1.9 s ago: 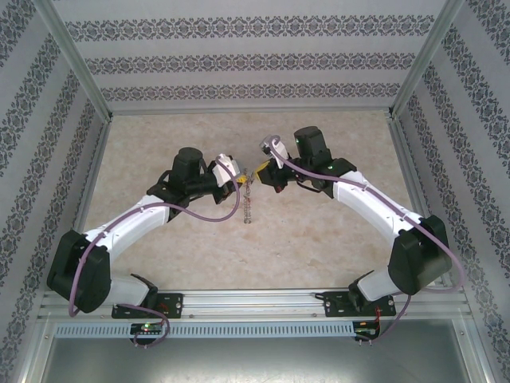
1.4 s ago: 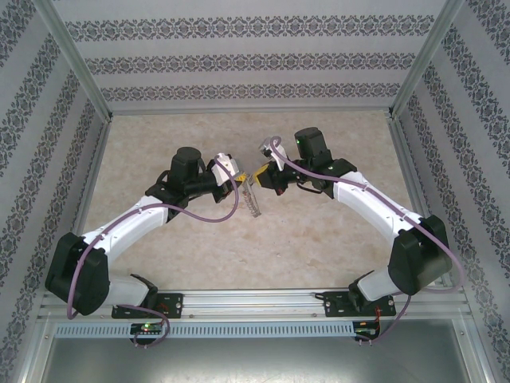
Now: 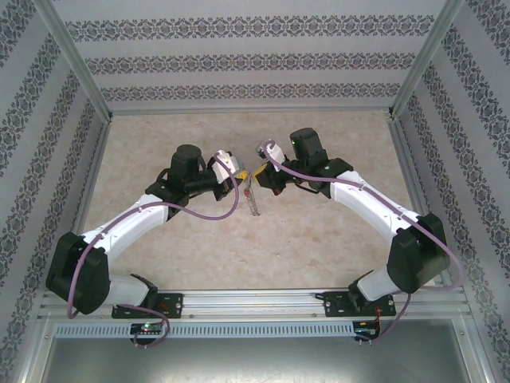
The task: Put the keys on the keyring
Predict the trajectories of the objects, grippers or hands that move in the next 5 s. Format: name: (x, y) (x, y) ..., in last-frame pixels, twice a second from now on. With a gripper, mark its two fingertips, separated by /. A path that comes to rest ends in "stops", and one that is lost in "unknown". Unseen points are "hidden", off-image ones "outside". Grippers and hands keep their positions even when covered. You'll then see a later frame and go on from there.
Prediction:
robot's right gripper: (254, 177)/(254, 177) (252, 179)/(252, 179) (252, 176)/(252, 176) (253, 175)/(253, 175) (257, 170)/(257, 170) (254, 173)/(254, 173) (256, 172)/(257, 171) (267, 170)/(269, 165) (260, 170)/(261, 165) (259, 173)/(260, 165) (260, 178)/(260, 169)

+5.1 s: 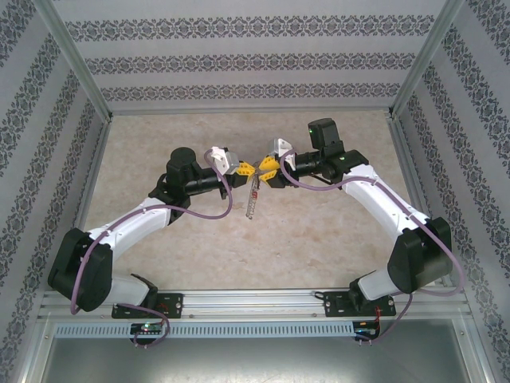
key with red tag: (254, 195) (256, 197) (258, 199) (256, 199) (255, 199) (259, 196) (260, 198) (262, 201) (262, 205) (262, 208) (266, 207)
robot's left gripper: (254, 171)/(254, 171) (255, 172)/(255, 172) (255, 172)/(255, 172) (255, 173)/(255, 173) (251, 158)/(256, 169) (238, 156)/(254, 176) (240, 156)/(253, 174) (246, 167)/(250, 175) (250, 165)/(254, 178) (256, 174)/(256, 174) (255, 181)/(255, 181)
robot's right gripper: (260, 178)/(260, 169) (259, 179)/(259, 171) (258, 176)/(258, 172) (258, 174)/(258, 174) (258, 172)/(258, 172) (262, 158)/(262, 158) (260, 156)/(260, 156) (264, 165)/(264, 165) (262, 168)/(262, 168) (261, 172)/(261, 172) (262, 176)/(262, 177)

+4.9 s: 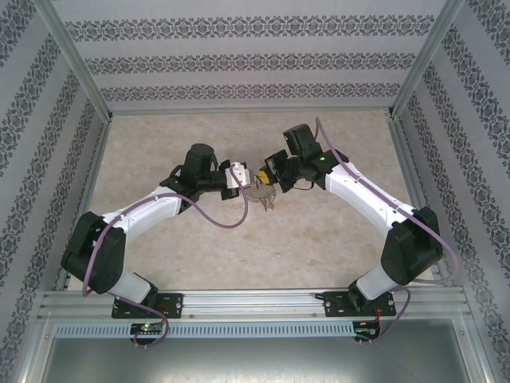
metal keyring plate with small rings: (259, 188) (261, 189) (256, 181) (246, 182) (247, 180) (244, 179) (241, 181) (241, 182) (241, 184) (247, 183) (253, 187)
key with red tag: (265, 206) (267, 210) (258, 205) (238, 211) (247, 205) (242, 204) (237, 206) (238, 207) (238, 207) (251, 209) (259, 211)
key with black tag: (257, 182) (255, 181) (252, 173) (245, 174) (245, 173) (244, 171) (242, 172) (241, 175) (241, 177) (243, 178) (246, 181)
robot's left gripper: (255, 180)/(255, 180) (251, 183)/(251, 183) (246, 190)/(246, 190) (237, 171)/(241, 178) (239, 159)/(244, 170) (241, 166)/(244, 175) (242, 166)/(244, 173) (243, 171)/(243, 171) (242, 172)/(242, 172) (245, 172)/(245, 172) (247, 173)/(247, 173)
robot's right gripper: (262, 176)/(262, 176) (261, 177)/(261, 178) (256, 172)/(256, 172) (251, 168)/(251, 168) (249, 166)/(249, 166) (248, 166)/(248, 166) (245, 168)/(245, 168) (245, 169)/(245, 169) (251, 157)/(253, 167) (258, 154)/(264, 152) (259, 174)/(259, 165)

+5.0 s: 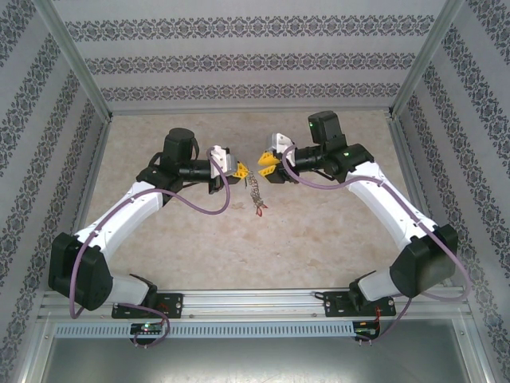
metal keyring plate with small rings: (253, 187) (251, 190) (247, 188) (252, 180) (251, 181) (250, 181) (249, 180) (249, 178) (245, 175) (243, 171) (248, 170)
key with red tag: (259, 211) (252, 215) (242, 213) (262, 203) (254, 204) (245, 205) (249, 206) (257, 206) (245, 202) (237, 197) (243, 193)
key with black tag: (246, 181) (247, 183) (244, 180) (248, 175) (247, 175) (247, 176) (246, 175) (245, 172) (242, 168) (240, 165) (243, 164)
robot's left gripper: (247, 173)/(247, 173) (248, 175)/(248, 175) (248, 169)/(248, 177) (242, 169)/(243, 177) (240, 162)/(242, 170) (239, 162)/(242, 171) (243, 163)/(244, 168) (242, 166)/(242, 166) (240, 164)/(240, 164) (239, 160)/(239, 160) (239, 155)/(239, 155)
robot's right gripper: (259, 174)/(259, 165) (252, 177)/(252, 171) (251, 173)/(251, 173) (251, 166)/(251, 166) (249, 164)/(249, 164) (248, 164)/(248, 164) (248, 163)/(249, 163) (248, 163)/(248, 162) (246, 157)/(246, 157) (242, 150)/(242, 149) (240, 147)/(240, 147)

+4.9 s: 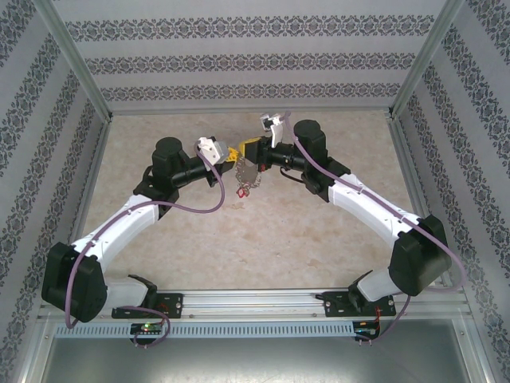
metal keyring plate with small rings: (248, 170) (250, 172) (251, 174) (248, 177) (246, 176) (246, 177) (242, 183) (241, 188) (242, 191) (242, 189) (242, 182)
key with red tag: (241, 192) (252, 195) (258, 198) (247, 203) (239, 202) (245, 202) (245, 207) (245, 210) (245, 211) (247, 211) (248, 205)
key with black tag: (243, 164) (245, 164) (246, 166) (245, 170) (243, 170) (243, 170) (238, 177) (239, 182) (240, 184) (241, 183) (241, 176)
robot's left gripper: (239, 155)/(239, 155) (238, 154)/(242, 162) (239, 152)/(243, 162) (244, 156)/(246, 162) (243, 158)/(245, 162) (244, 160)/(244, 160) (241, 169)/(241, 169) (238, 176)/(238, 176) (239, 177)/(239, 177) (240, 176)/(240, 176) (241, 167)/(242, 174)
robot's right gripper: (240, 146)/(240, 146) (245, 149)/(245, 148) (248, 155)/(248, 155) (248, 158)/(248, 157) (248, 157)/(248, 157) (247, 157)/(247, 157) (252, 165)/(252, 157) (246, 178)/(246, 169) (244, 173)/(244, 173) (243, 175)/(242, 175) (243, 165)/(243, 164)

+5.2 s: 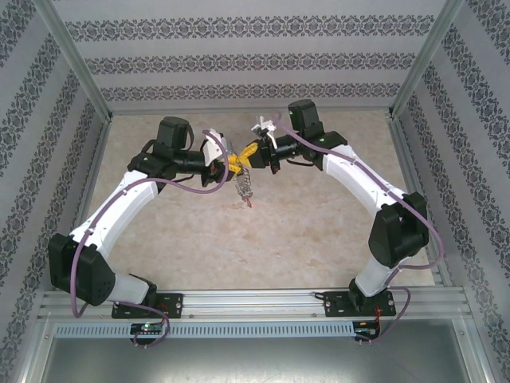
metal keyring plate with small rings: (241, 178) (243, 169) (243, 171) (242, 174) (242, 173) (241, 173) (236, 176) (237, 176) (241, 186) (246, 197) (246, 203)
key with red tag: (249, 203) (242, 194) (241, 191) (239, 195) (242, 199) (242, 201) (229, 203) (226, 200) (236, 210) (245, 220) (247, 229)
key with black tag: (240, 172) (240, 163) (239, 164) (238, 166) (238, 166) (237, 166) (233, 168) (236, 167) (240, 178) (243, 189) (244, 196)
robot's left gripper: (239, 163)/(241, 171) (237, 159)/(239, 166) (237, 151)/(240, 159) (232, 156)/(235, 165) (220, 162)/(224, 171) (214, 147)/(224, 165) (222, 141)/(233, 167) (230, 137)/(239, 164) (225, 137)/(237, 164) (193, 124)/(214, 141) (226, 157)/(228, 180)
robot's right gripper: (241, 159)/(241, 159) (241, 147)/(241, 147) (239, 154)/(239, 154) (239, 154)/(239, 154) (241, 155)/(241, 155) (242, 155)/(242, 155) (236, 157)/(236, 157) (231, 157)/(231, 157) (236, 161)/(236, 161) (248, 179)/(247, 178) (250, 187)/(250, 187)

